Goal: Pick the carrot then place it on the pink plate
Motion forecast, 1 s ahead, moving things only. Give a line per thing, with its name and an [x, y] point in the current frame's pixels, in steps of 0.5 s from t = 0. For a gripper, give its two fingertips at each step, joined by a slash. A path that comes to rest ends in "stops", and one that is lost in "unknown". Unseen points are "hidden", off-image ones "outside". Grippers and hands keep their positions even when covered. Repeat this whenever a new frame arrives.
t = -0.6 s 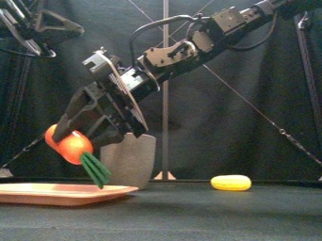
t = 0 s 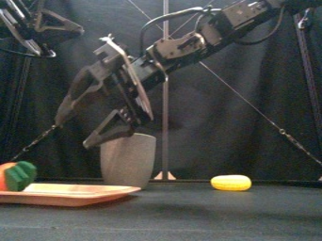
orange toy carrot with green leaves: [13, 177] [2, 179] [2, 179]
right gripper: [57, 125]/[85, 146] [122, 54]/[132, 84] [204, 2]/[193, 35]

